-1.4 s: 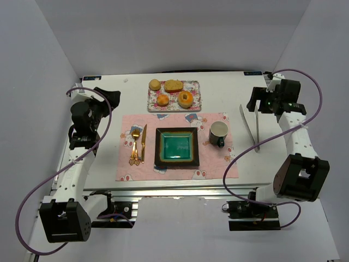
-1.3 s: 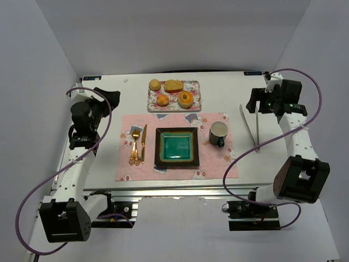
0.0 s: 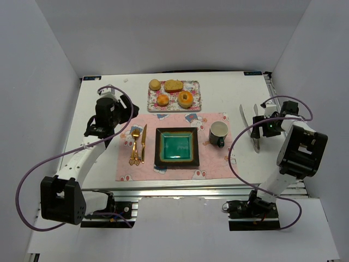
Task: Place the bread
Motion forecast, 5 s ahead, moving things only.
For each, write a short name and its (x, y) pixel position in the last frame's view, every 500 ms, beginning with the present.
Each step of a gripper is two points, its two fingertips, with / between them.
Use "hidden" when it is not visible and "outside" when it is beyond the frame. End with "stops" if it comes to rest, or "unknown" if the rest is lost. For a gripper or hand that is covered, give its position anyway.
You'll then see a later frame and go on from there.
metal tongs: (251, 127) (252, 127) (253, 127) (249, 120) (237, 100) (211, 96) (208, 98) (206, 97) (205, 97) (204, 98) (204, 100)
robot's left gripper: (127, 112)/(138, 107) (126, 111)/(137, 107) (125, 110)/(135, 105) (124, 108)/(134, 103) (123, 107)/(134, 101) stops
robot's right gripper: (252, 136)/(265, 134) (248, 134)/(260, 132) (253, 133)/(256, 132) (252, 121)/(256, 120) (237, 105)/(241, 102) (212, 101)/(215, 98) (208, 103)/(212, 101) (206, 101)/(211, 100) (205, 101)/(211, 101) (205, 103)/(211, 103) (205, 104)/(209, 104)

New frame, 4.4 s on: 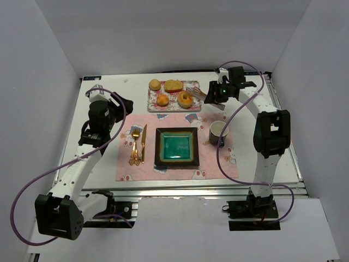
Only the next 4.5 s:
metal tongs: (204, 98) (204, 100) (204, 99) (203, 102) (202, 129) (202, 138) (205, 129) (234, 103) (253, 122) (251, 126)
golden bagel: (185, 99) (185, 99) (183, 98) (178, 101) (176, 133) (178, 144) stops
robot's left gripper: (121, 108)/(131, 101) (121, 108)/(131, 101) (120, 107)/(130, 101) (119, 107)/(129, 100) (118, 110)/(128, 104) (117, 112)/(128, 106) (117, 113)/(127, 107) (123, 110)/(123, 110) (122, 112)/(131, 107) (120, 113)/(131, 107)
robot's right gripper: (205, 102)/(211, 102) (205, 104)/(210, 104) (204, 105)/(207, 105) (204, 103)/(205, 102) (204, 136)/(205, 134) (206, 141)/(207, 139) (204, 138)/(207, 132) (243, 102)/(243, 102) (253, 127)/(255, 127) (246, 131)/(262, 130)

